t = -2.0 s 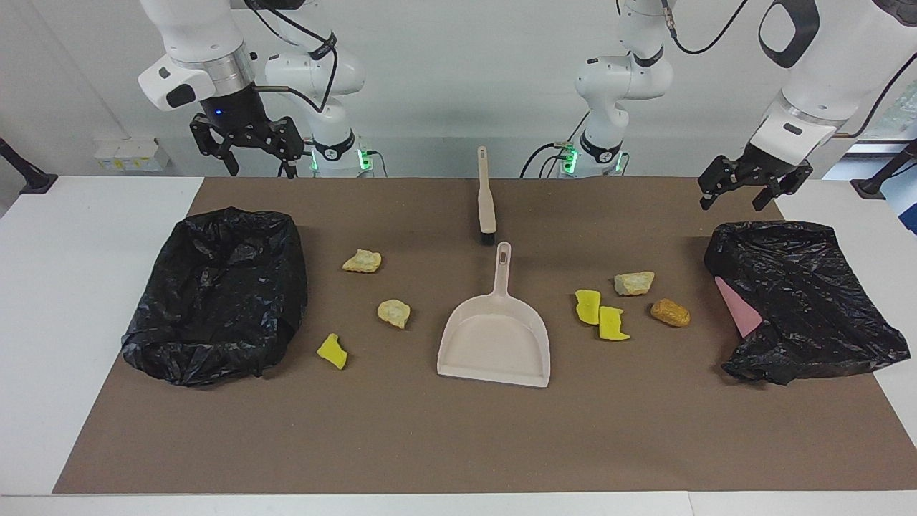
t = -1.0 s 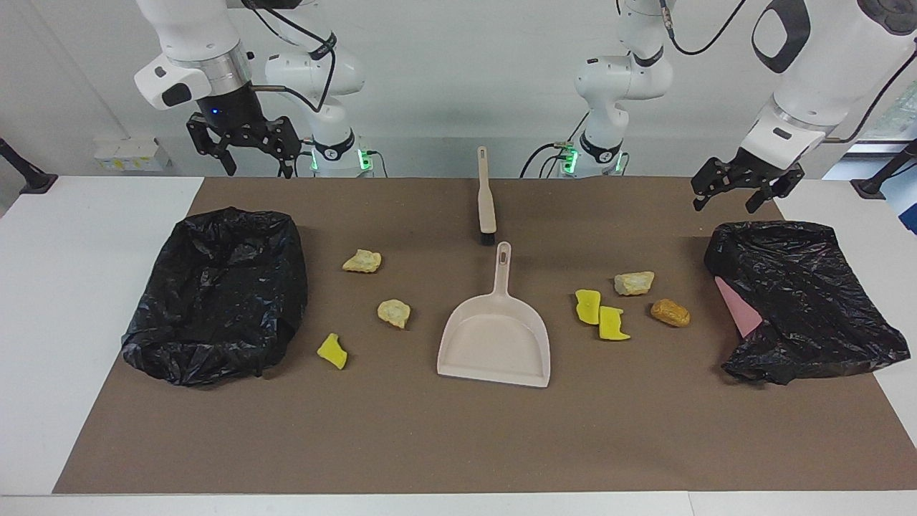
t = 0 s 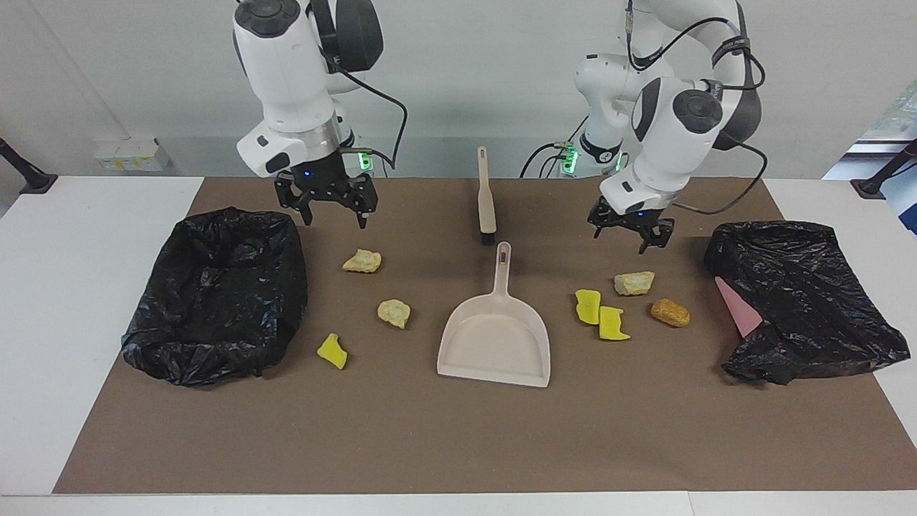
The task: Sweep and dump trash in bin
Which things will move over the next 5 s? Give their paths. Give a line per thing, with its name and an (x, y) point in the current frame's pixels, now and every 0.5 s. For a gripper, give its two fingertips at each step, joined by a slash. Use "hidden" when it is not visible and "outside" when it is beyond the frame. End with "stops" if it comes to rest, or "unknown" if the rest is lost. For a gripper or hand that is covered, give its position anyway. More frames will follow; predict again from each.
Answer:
beige dustpan: (494, 333) (494, 333) (494, 333) (494, 333) (494, 333) (494, 333) (496, 333) (498, 330) (496, 323) (489, 316) (479, 306)
beige hand brush: (486, 201) (486, 201) hidden hidden (486, 201) (486, 201) (482, 201) (516, 204) (569, 228) (624, 248) (686, 274)
robot's left gripper: (597, 236)/(638, 250) (552, 209)/(587, 224) (503, 194)/(536, 205) (468, 179)/(500, 187) (466, 180)/(494, 185) (471, 182)/(487, 185) (475, 182)/(485, 184) (506, 186)/(515, 186) (549, 201)/(558, 199) (603, 218)/(612, 216) (665, 246)/(675, 244)
robot's right gripper: (312, 223)/(362, 226) (391, 254)/(438, 257) (456, 272)/(499, 274) (479, 281)/(517, 281) (483, 274)/(515, 274) (485, 270)/(514, 271) (492, 268)/(513, 268) (495, 267)/(508, 267) (475, 252)/(489, 250) (431, 264)/(442, 256) (406, 279)/(412, 268)

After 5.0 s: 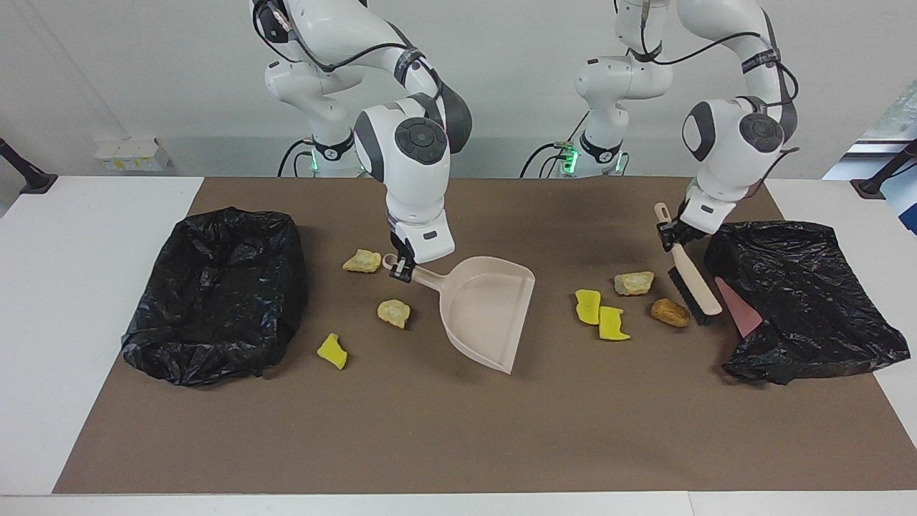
beige hand brush: (689, 275) (664, 291) (612, 290) (563, 290) (532, 285) (558, 260) (579, 238) (572, 256) (547, 277) (524, 272) (534, 262)
yellow sponge piece: (587, 305) (587, 305) (565, 307) (511, 308) (479, 305) (479, 305) (479, 305) (479, 305) (475, 305) (467, 305) (466, 314)
yellow sponge piece: (612, 324) (612, 324) (593, 327) (537, 330) (502, 337) stops
brown bread piece: (669, 312) (647, 310) (597, 304) (545, 305) (509, 305) (509, 305) (509, 305) (509, 305) (502, 303) (482, 298) (478, 302)
pale bread piece: (633, 282) (632, 282) (586, 273) (576, 272) (575, 272) (575, 272) (575, 272) (564, 283) (531, 300) (501, 298) (498, 300)
robot's left gripper: (666, 248)/(676, 247) (642, 269)/(651, 267) (591, 267)/(600, 266) (550, 268)/(560, 268) (519, 261)/(530, 262) (542, 233)/(552, 231) (555, 217)/(563, 212) (547, 239)/(556, 235) (535, 255)/(545, 255) (505, 244)/(515, 245) (523, 238)/(533, 237)
robot's right gripper: (406, 280)/(412, 268) (415, 284)/(419, 272) (420, 289)/(423, 277) stops

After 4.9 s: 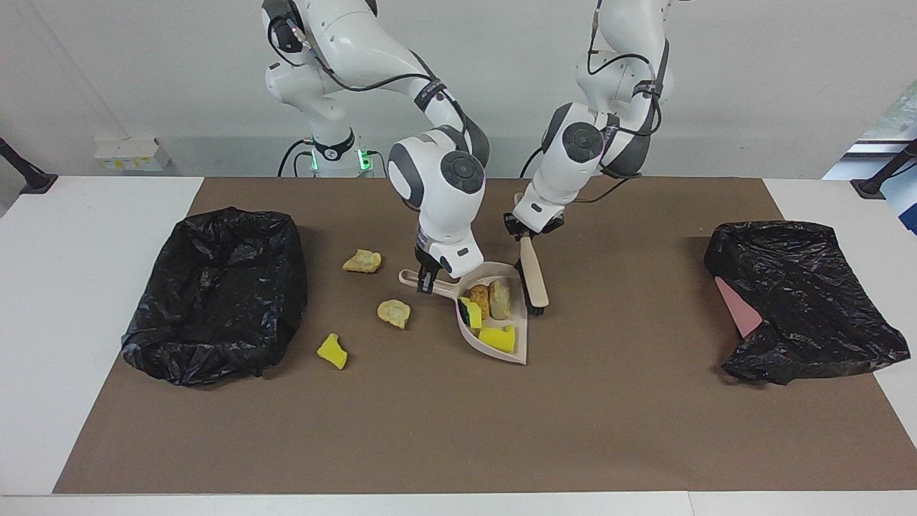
beige dustpan: (486, 305) (480, 311) (470, 315) (429, 315) (335, 294) (254, 276) (205, 264) (181, 256) (167, 241) (184, 240) (230, 271)
beige hand brush: (532, 265) (540, 254) (520, 234) (511, 231) stops
yellow sponge piece: (468, 312) (460, 317) (448, 319) (399, 317) (301, 294) (218, 275) (188, 264) (207, 261) (229, 260) (232, 259) hidden
yellow sponge piece: (497, 338) (490, 345) (479, 350) (430, 352) (331, 330) (250, 307) (214, 294) (222, 292) (218, 297) (215, 298) hidden
brown bread piece: (480, 301) (472, 305) (463, 309) (420, 309) (326, 286) (244, 268) (212, 259) (233, 261) (227, 254) (225, 252) hidden
pale bread piece: (500, 298) (493, 305) (486, 308) (446, 308) (355, 286) (274, 268) (239, 258) (256, 255) (261, 255) (261, 255) hidden
robot's left gripper: (517, 239)/(527, 239) (523, 230)/(533, 228) (504, 209)/(513, 208) (497, 210)/(507, 209) (495, 212)/(505, 210) (485, 210)/(518, 206) (515, 226)/(550, 220) (551, 240)/(588, 236) (618, 252)/(658, 253) (684, 237)/(729, 240) (697, 202)/(745, 205)
robot's right gripper: (421, 292)/(424, 281) (411, 295)/(414, 283) (402, 294)/(407, 282) (359, 288)/(366, 276) (255, 258)/(265, 246) (157, 242)/(168, 230) (116, 229)/(126, 218) (93, 222)/(99, 209) (84, 198)/(89, 183) (102, 191)/(106, 177) (138, 216)/(147, 204)

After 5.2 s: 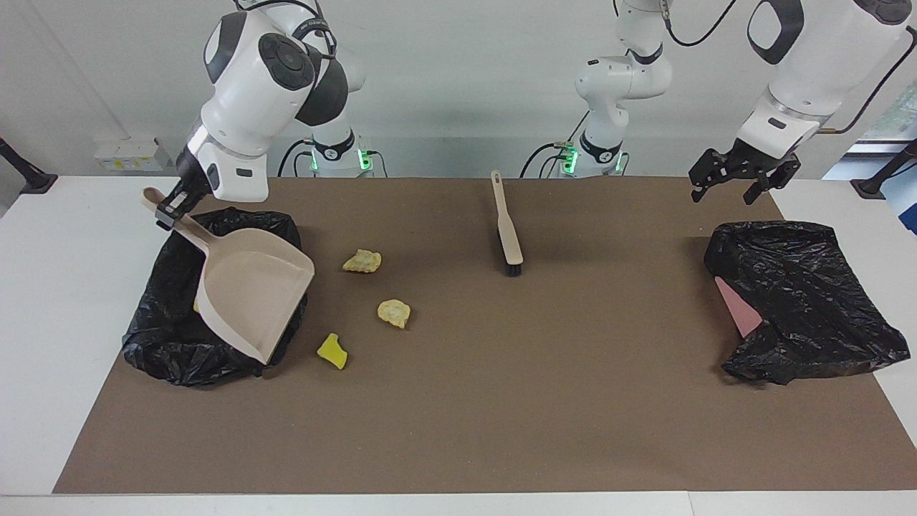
beige dustpan: (248, 284) (308, 312) (377, 352) (455, 376) (512, 373) (523, 366) stops
robot's left gripper: (698, 197)/(747, 199) (698, 191)/(747, 192) (693, 192)/(741, 195) (696, 193)/(744, 194) (699, 193)/(746, 194) (699, 193)/(746, 194) (699, 193)/(747, 194) (699, 193)/(747, 194) (699, 193)/(747, 194) (697, 193)/(745, 195) (657, 212)/(705, 218)
robot's right gripper: (166, 226)/(177, 215) (250, 237)/(267, 231) (350, 263)/(367, 261) (445, 292)/(461, 292) (503, 298)/(518, 298) (514, 292)/(527, 292) (509, 294)/(522, 294) (495, 297)/(525, 297) (456, 293)/(503, 296) (342, 278)/(394, 284) (275, 212)/(327, 221)

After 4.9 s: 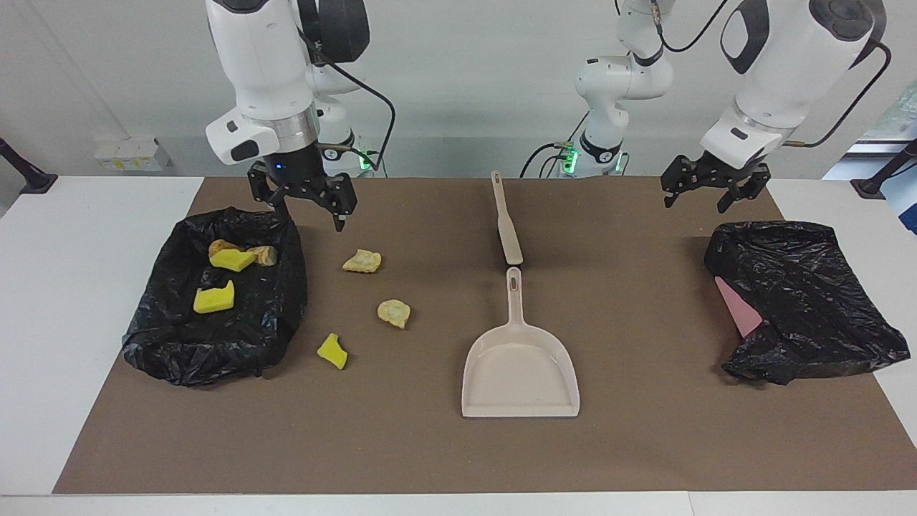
beige dustpan: (519, 365) (519, 365) (519, 365) (519, 365) (519, 365) (519, 365) (517, 367) (562, 369) (622, 369) (652, 359) (637, 341)
robot's left gripper: (671, 204)/(720, 208) (599, 241)/(644, 244) (540, 275)/(582, 277) (510, 277)/(551, 279) (499, 285)/(538, 287) (496, 304)/(519, 305) (504, 304)/(517, 304) (565, 303)/(580, 306) (643, 300)/(659, 306) (683, 296)/(697, 304) (682, 290)/(693, 300)
robot's right gripper: (288, 221)/(339, 228) (260, 192)/(311, 202) (256, 178)/(305, 189) (247, 182)/(297, 191) (247, 182)/(298, 191) (247, 182)/(298, 191) (240, 179)/(291, 188) (281, 179)/(332, 183) (403, 191)/(447, 191) (456, 204)/(491, 203) (483, 201)/(512, 198)

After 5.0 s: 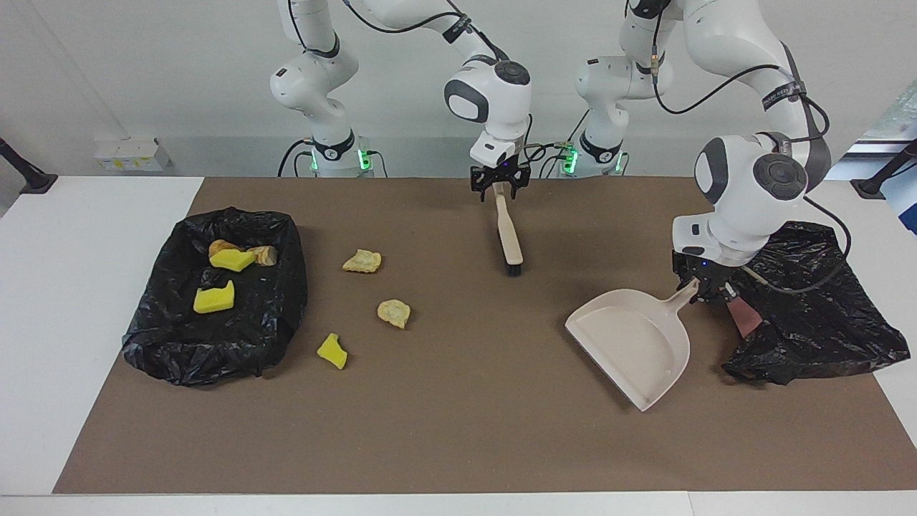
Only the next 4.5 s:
beige dustpan: (636, 340) (629, 330) (601, 316) (570, 308) (533, 301) (500, 288) (494, 284) (491, 284) stops
beige hand brush: (507, 231) (507, 231) (491, 235) (447, 235) (388, 224) (362, 227) (359, 253) (376, 275) (430, 261) (439, 255)
pale bread piece: (362, 261) (362, 261) (362, 261) (362, 261) (362, 261) (361, 264) (365, 275) (383, 290) (442, 280) (480, 267)
pale bread piece: (394, 312) (394, 312) (394, 312) (394, 312) (394, 312) (394, 312) (394, 312) (402, 315) (429, 316) (446, 315)
robot's left gripper: (682, 290)/(694, 300) (684, 288)/(693, 299) (675, 288)/(681, 300) (627, 286)/(631, 298) (595, 286)/(598, 298) (549, 269)/(552, 280) (550, 263)/(554, 275) (541, 257)/(546, 268) (536, 255)/(541, 265) (534, 254)/(540, 265)
robot's right gripper: (483, 200)/(512, 198) (489, 199)/(509, 198) (492, 199)/(502, 199) (451, 205)/(460, 208) (401, 184)/(409, 189) (377, 191)/(385, 197) (370, 219)/(380, 222) (374, 245)/(384, 246) (425, 228)/(435, 227) (442, 205)/(452, 203)

